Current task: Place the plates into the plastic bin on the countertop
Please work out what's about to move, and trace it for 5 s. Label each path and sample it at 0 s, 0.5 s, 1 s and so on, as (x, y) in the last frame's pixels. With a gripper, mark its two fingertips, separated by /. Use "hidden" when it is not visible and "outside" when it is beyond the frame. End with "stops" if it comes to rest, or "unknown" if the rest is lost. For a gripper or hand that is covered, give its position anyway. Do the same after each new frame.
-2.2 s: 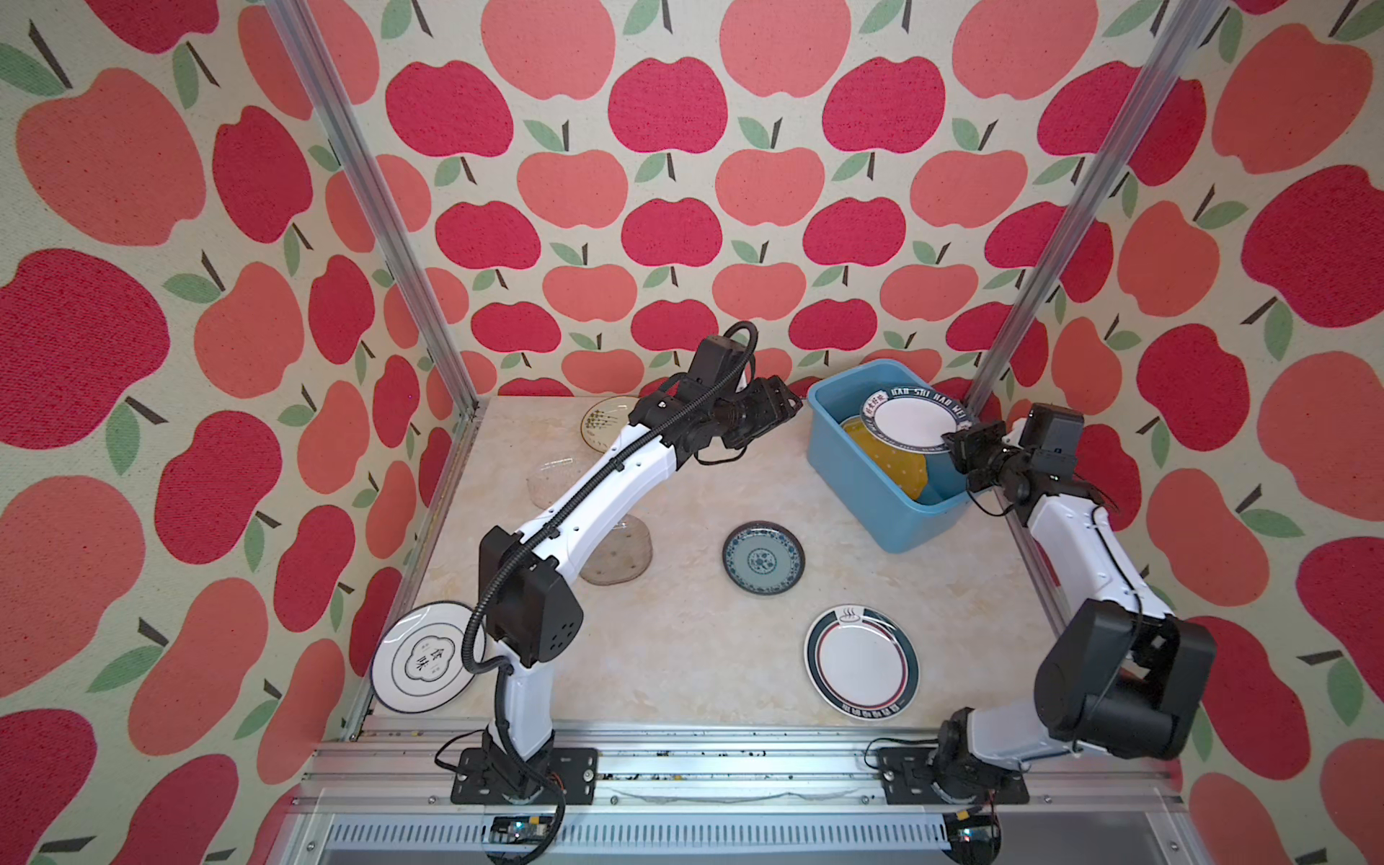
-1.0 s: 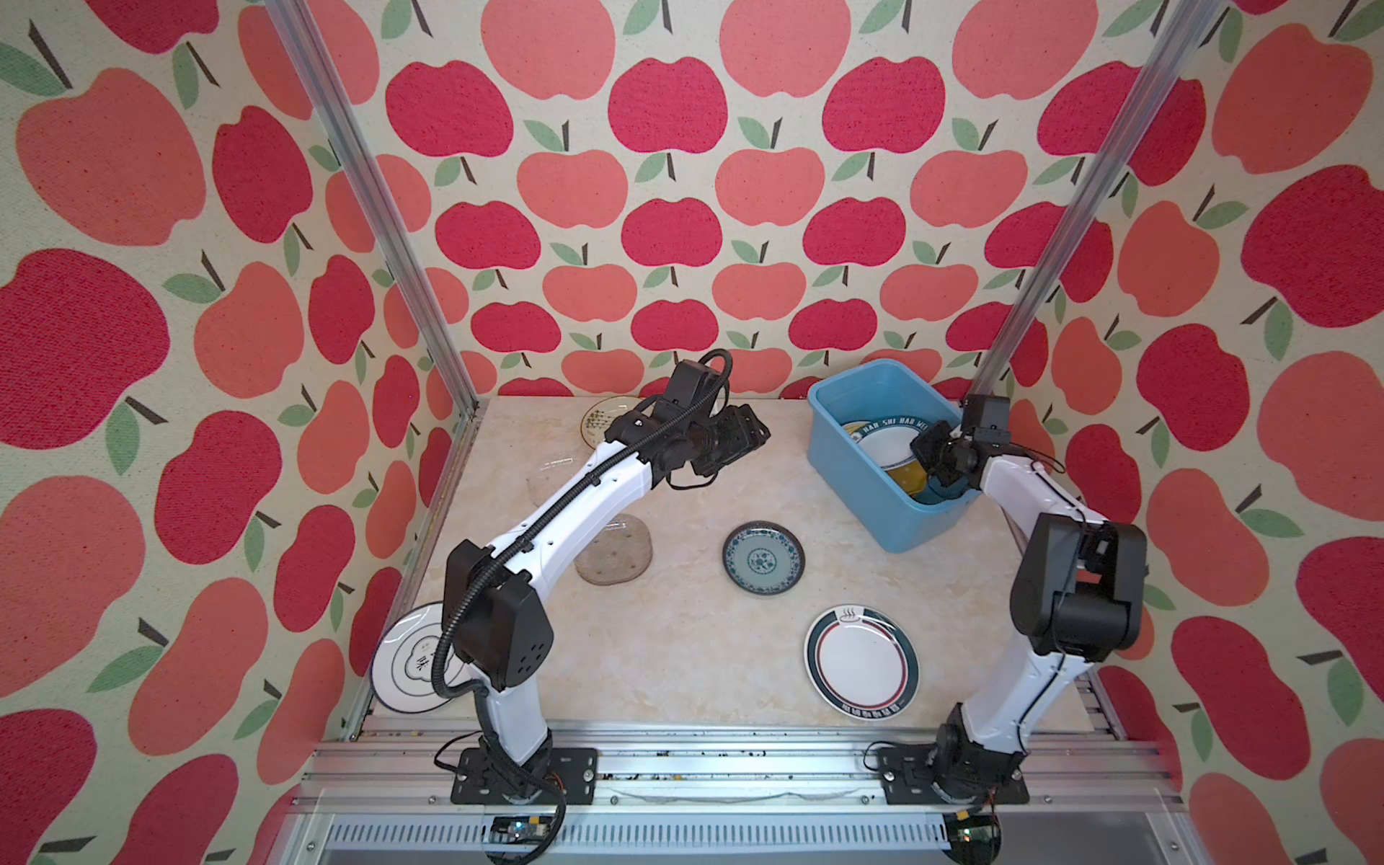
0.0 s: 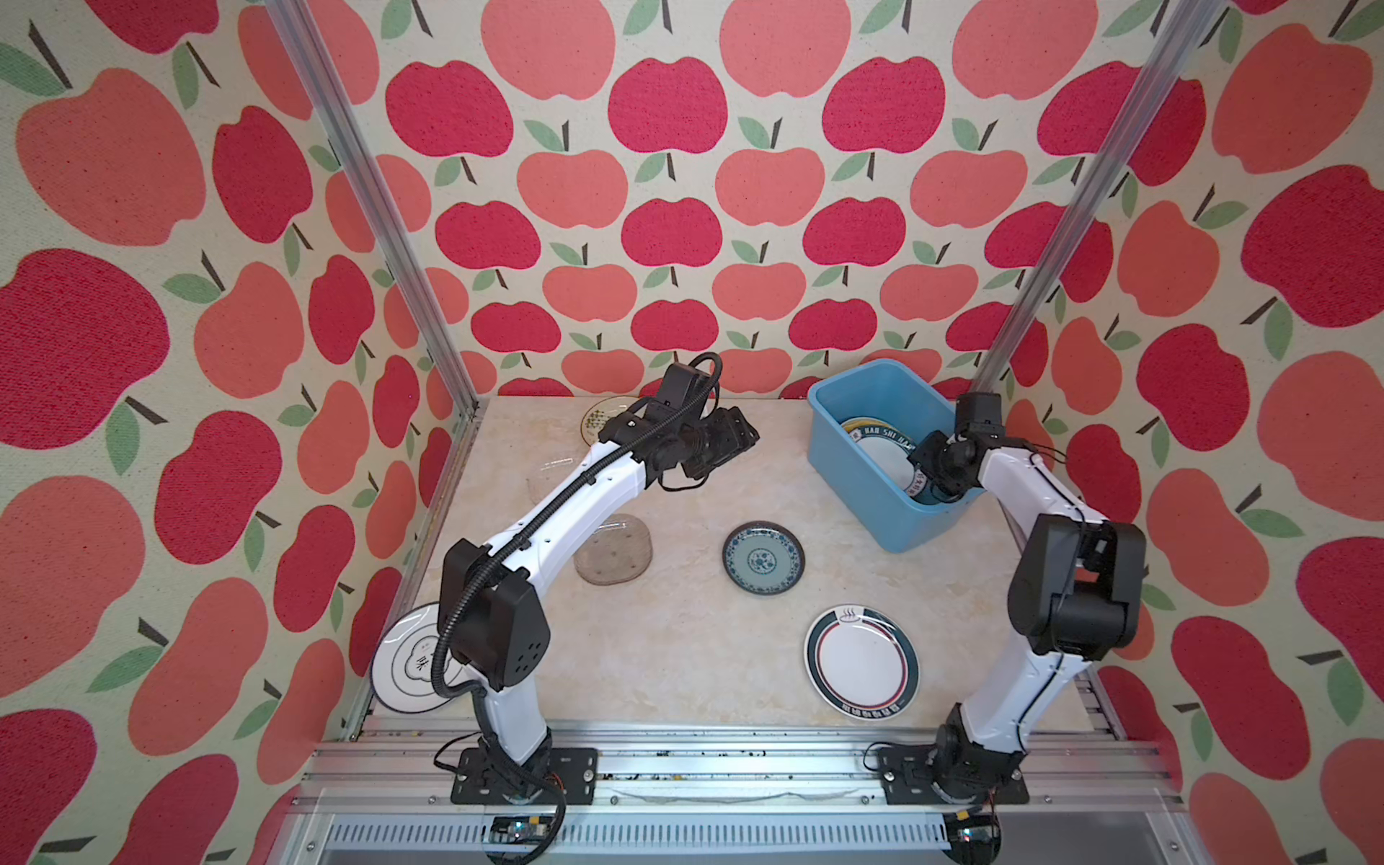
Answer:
robot's left gripper: (725, 455)/(758, 435) (707, 460)/(742, 438) (599, 539)/(639, 512) (474, 637)/(508, 586) (437, 696)/(455, 630) (434, 726)/(436, 661) (413, 726)/(418, 660) (407, 723)/(413, 657) (411, 725)/(415, 658) stops
robot's right gripper: (913, 457)/(934, 476) (894, 436)/(917, 454) (777, 451)/(799, 458) (607, 541)/(628, 545) (527, 583)/(547, 589) (510, 601)/(531, 607) (493, 611)/(516, 613) (481, 621)/(501, 624) (474, 626)/(493, 627) stops

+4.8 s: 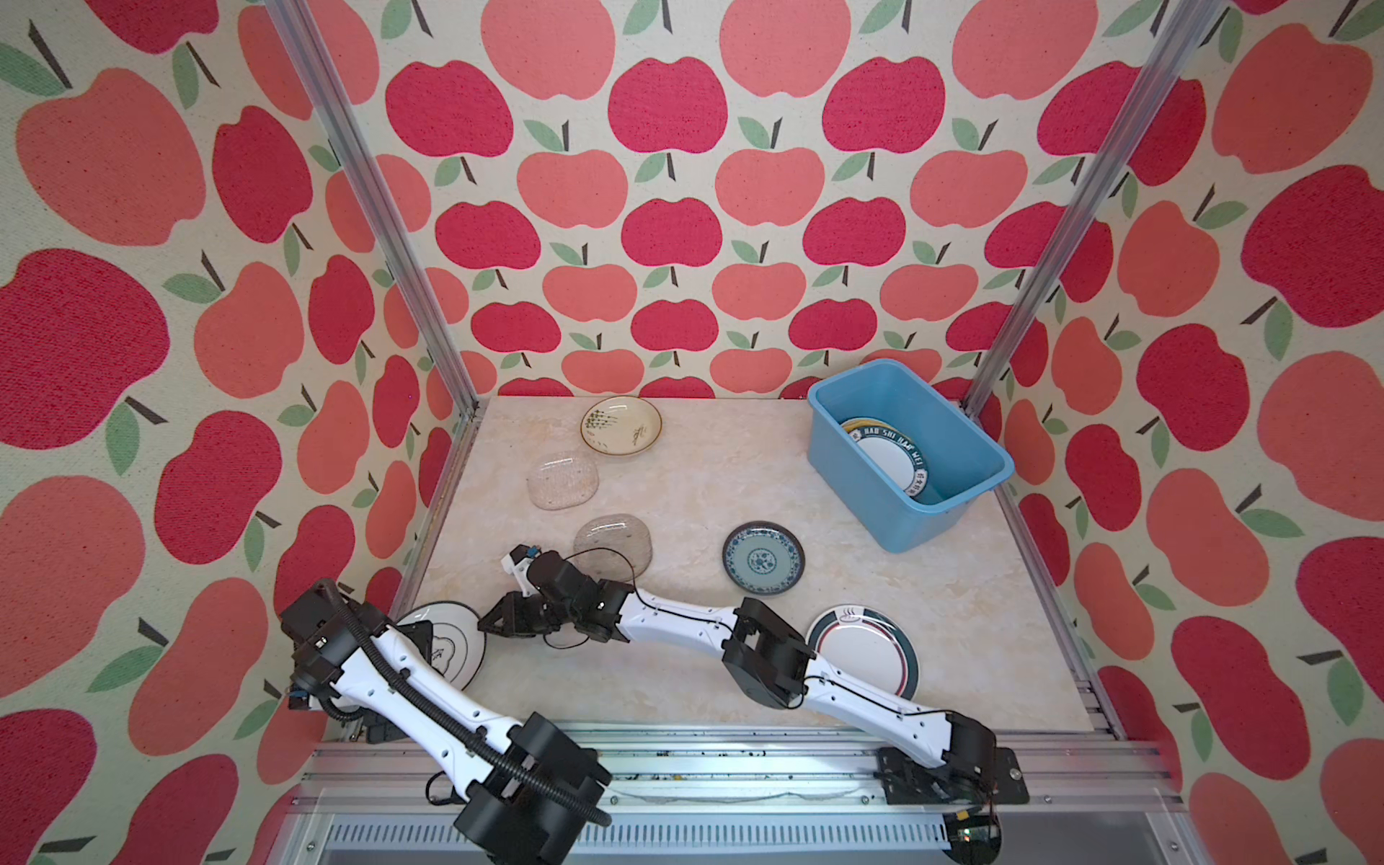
white plate with thin black rim: (432, 653) (432, 653) (441, 647) (486, 616) (496, 610) (497, 610) (494, 612) (500, 612) (556, 580) (706, 460) (841, 415)
brown translucent plate: (612, 547) (612, 547) (614, 545) (625, 532) stops
robot's left gripper: (418, 723)/(421, 656) (421, 725)/(421, 660) (400, 718)/(402, 654) (407, 685)/(423, 625) (446, 647)/(466, 600) (460, 634)/(477, 598) (467, 630)/(484, 597) (451, 609)/(470, 571) (451, 576)/(476, 530) (579, 479)/(627, 455) (707, 472)/(765, 478)
robot's right gripper: (477, 628)/(484, 628) (477, 627)/(480, 627) (485, 623)/(486, 623) (535, 592)/(536, 592) (545, 583)/(552, 584) (536, 585)/(549, 587) (531, 599)/(535, 600) (536, 599)/(538, 600) (595, 560)/(597, 560) (739, 447)/(741, 448) (895, 423)/(897, 425)

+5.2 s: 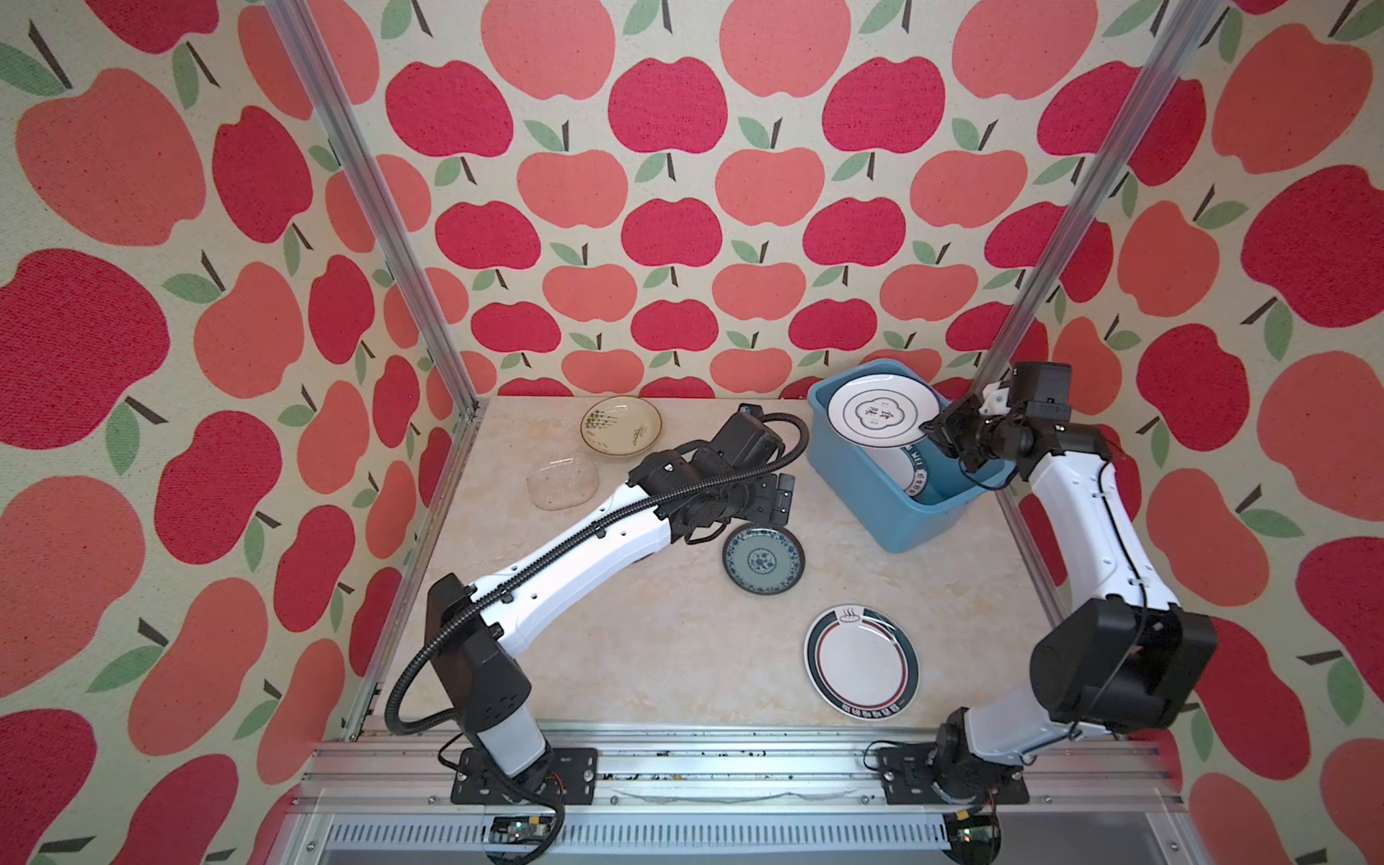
white plate with thin black rim: (885, 409) (895, 425) (899, 435) (900, 445) (896, 452) (893, 460) stops
robot's left gripper: (728, 484)/(787, 496) (774, 496)/(830, 519) (780, 500)/(834, 526) (779, 503)/(833, 529) (776, 504)/(831, 529) (774, 503)/(829, 529) (773, 508)/(827, 533) (772, 513)/(826, 536) (779, 581)/(837, 594) (761, 673)/(818, 671) (777, 669)/(828, 661)
robot's right gripper: (921, 426)/(922, 428) (930, 444)/(931, 446) (933, 455)/(933, 457) (930, 457)/(931, 460) (931, 452)/(935, 464) (926, 450)/(933, 467) (921, 447)/(937, 475) (914, 448)/(936, 477) (893, 498)/(925, 517) (889, 640)/(927, 664) (886, 644)/(925, 674)

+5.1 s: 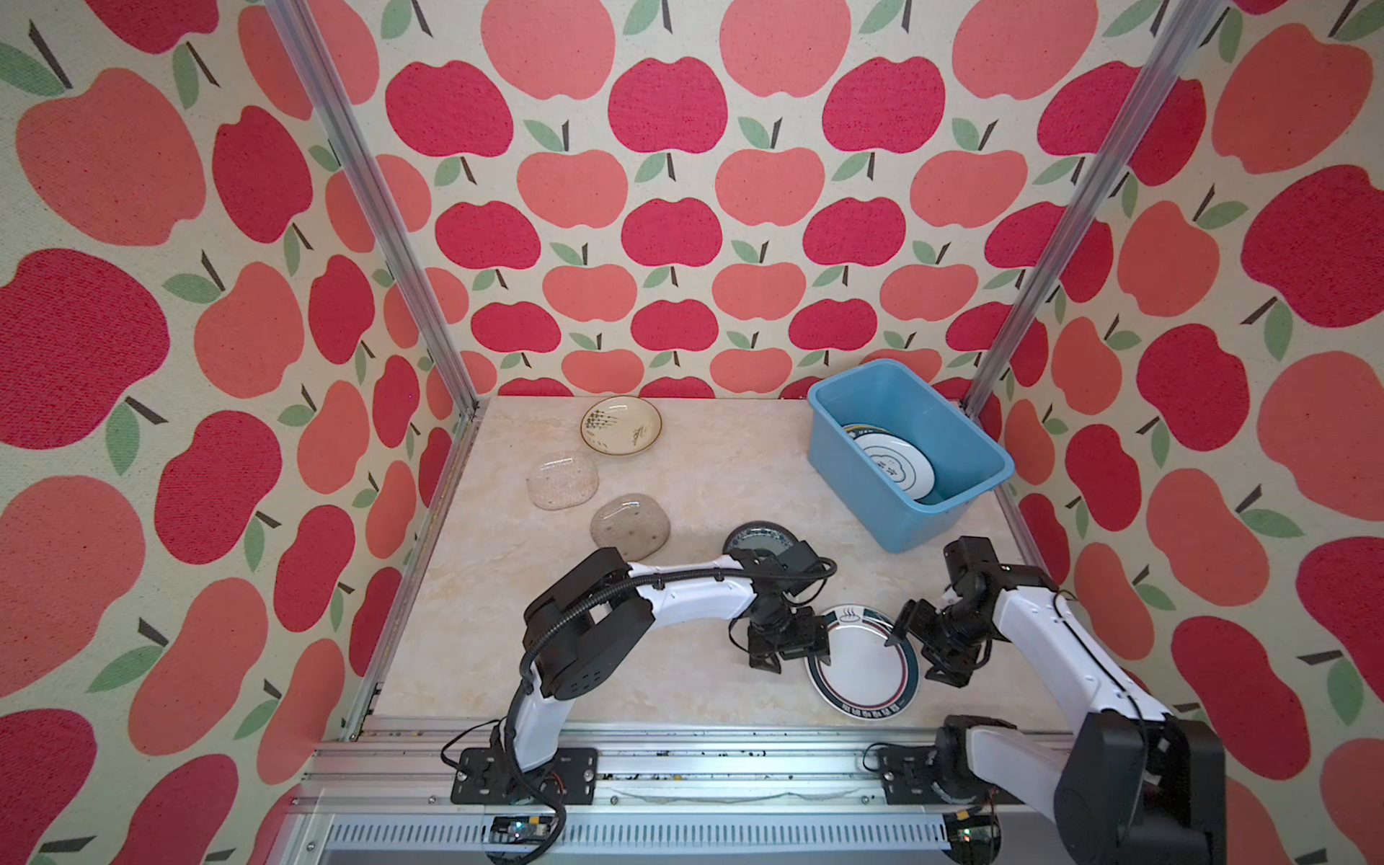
white plate with red and green rim: (861, 662) (855, 656) (841, 642) (835, 629) (811, 562) (794, 506) (803, 486) (824, 457) (884, 429) (911, 432) (912, 450)
robot's left gripper: (783, 670)/(829, 663) (795, 668)/(836, 660) (796, 661)/(821, 657) (806, 636)/(811, 634) (773, 580)/(775, 578) (756, 535)/(759, 533) (763, 514)/(765, 511) (743, 487)/(769, 456) (728, 458)/(761, 432) (732, 472)/(767, 448) (723, 475)/(757, 451)
robot's right gripper: (887, 644)/(925, 675) (871, 641)/(903, 673) (870, 634)/(894, 659) (871, 626)/(893, 651) (879, 569)/(898, 592) (846, 513)/(857, 532) (836, 487)/(838, 490) (856, 455)/(857, 458) (909, 444)/(909, 448) (939, 444)/(940, 447) (939, 462)/(940, 466)

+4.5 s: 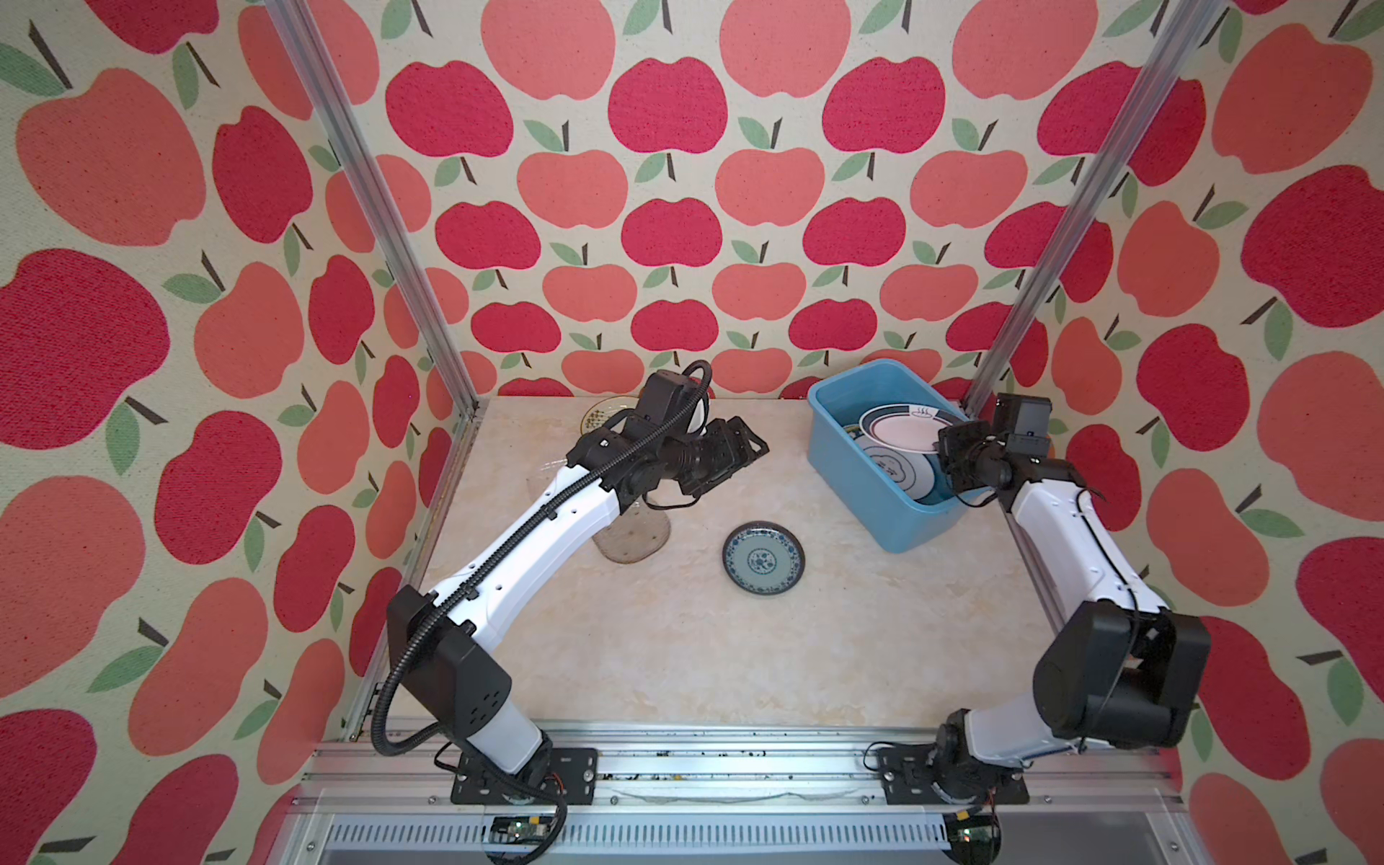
white plate with red and green rim: (910, 430) (913, 450) (904, 458) (900, 462) (896, 463) (893, 465) (893, 465) hidden (893, 465) stops
robot's left gripper: (732, 471)/(767, 448) (724, 475)/(759, 451) (709, 475)/(744, 450) (701, 473)/(735, 447) (695, 477)/(728, 449) (687, 476)/(719, 447) (637, 480)/(675, 448) (541, 505)/(575, 464) (525, 479)/(554, 447) (548, 430)/(573, 412) (591, 443)/(609, 433)
robot's right gripper: (938, 444)/(938, 447) (941, 461)/(941, 464) (935, 470)/(936, 475) (931, 464)/(936, 476) (918, 463)/(928, 485) (910, 461)/(928, 493) (909, 392)/(940, 424) (742, 402)/(769, 418) (666, 423)/(689, 437) (657, 445)/(677, 457) (657, 441)/(675, 454)

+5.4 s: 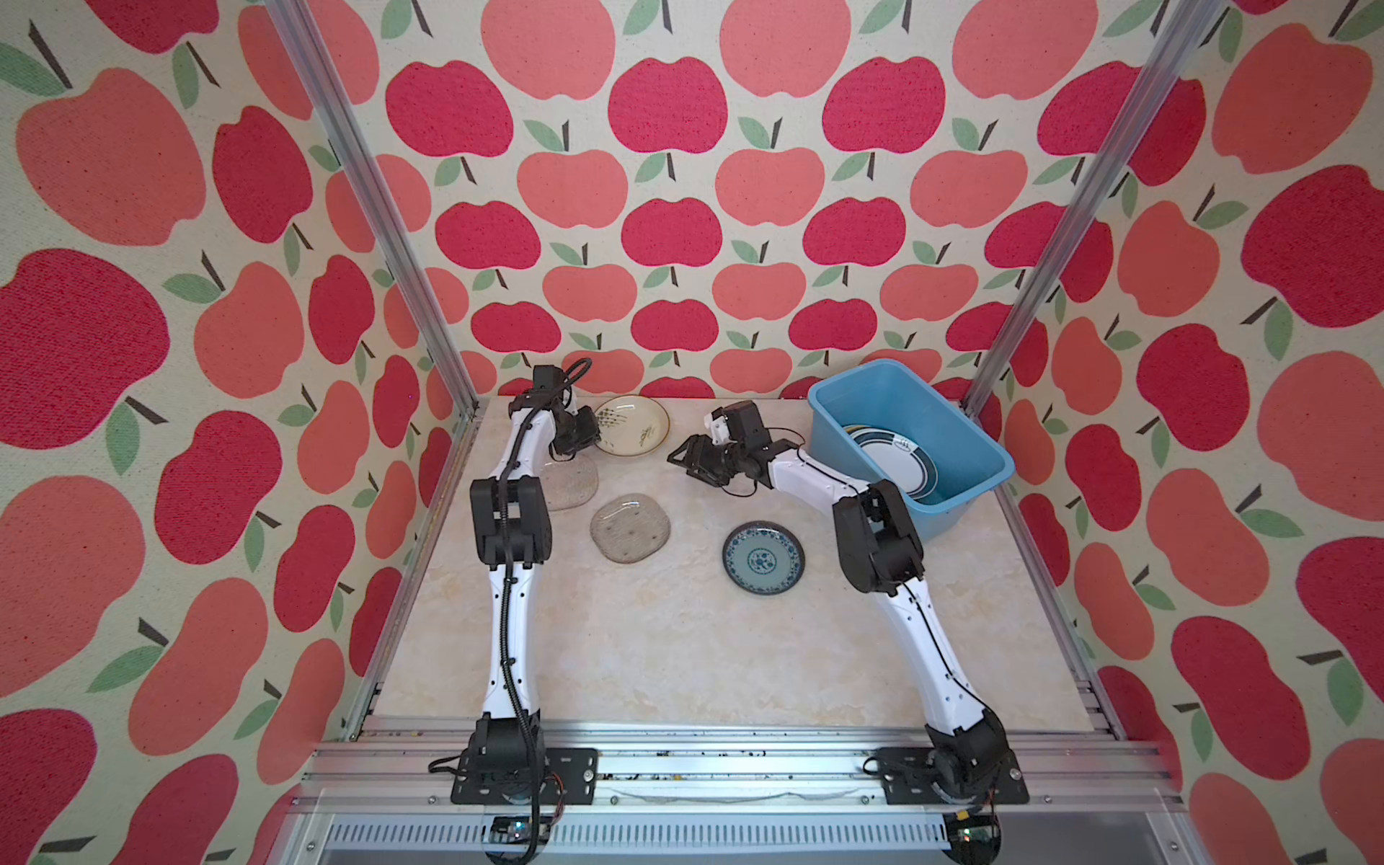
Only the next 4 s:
cream plate with leaf pattern: (629, 426) (636, 430) (668, 404) (725, 477) (753, 511) (757, 509) (766, 503) (772, 501) (780, 497)
robot's left gripper: (597, 440)/(601, 438) (602, 441)/(604, 439) (621, 416)/(625, 414) (678, 495)/(682, 492) (699, 525)/(703, 523) (698, 520)/(702, 518) (709, 514)/(713, 513) (716, 511)/(720, 509) (724, 511)/(729, 509)
robot's right gripper: (668, 457)/(686, 470) (674, 430)/(692, 442) (708, 422)/(732, 430) (770, 476)/(793, 481) (794, 497)/(817, 504) (823, 486)/(843, 496) (811, 501)/(821, 508) stops

